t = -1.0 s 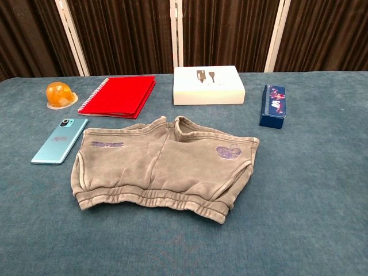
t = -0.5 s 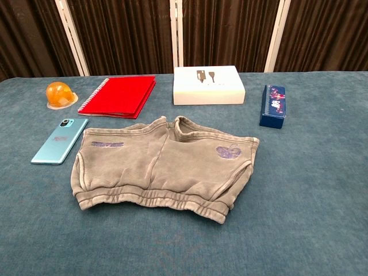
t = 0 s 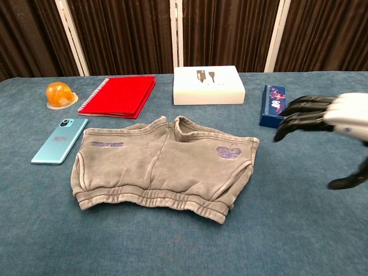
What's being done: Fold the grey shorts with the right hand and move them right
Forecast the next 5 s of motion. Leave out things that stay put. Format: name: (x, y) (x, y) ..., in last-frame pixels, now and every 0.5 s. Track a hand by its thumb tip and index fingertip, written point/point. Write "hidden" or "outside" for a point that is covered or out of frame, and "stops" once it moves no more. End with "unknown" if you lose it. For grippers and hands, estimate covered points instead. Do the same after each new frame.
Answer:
grey shorts: (164, 167) (164, 167) (164, 167) (163, 167) (165, 166) (235, 175) (295, 188) (273, 185) (260, 182) (255, 181) (251, 181)
right robot hand: (329, 186)/(275, 140) (277, 196)/(229, 160) (250, 198)/(205, 166) (237, 182)/(206, 169) (238, 162)/(223, 159) (310, 154)/(287, 149) outside (286, 173)/(271, 179) (243, 183)/(228, 192) (222, 183)/(205, 191) (242, 170)/(171, 168)

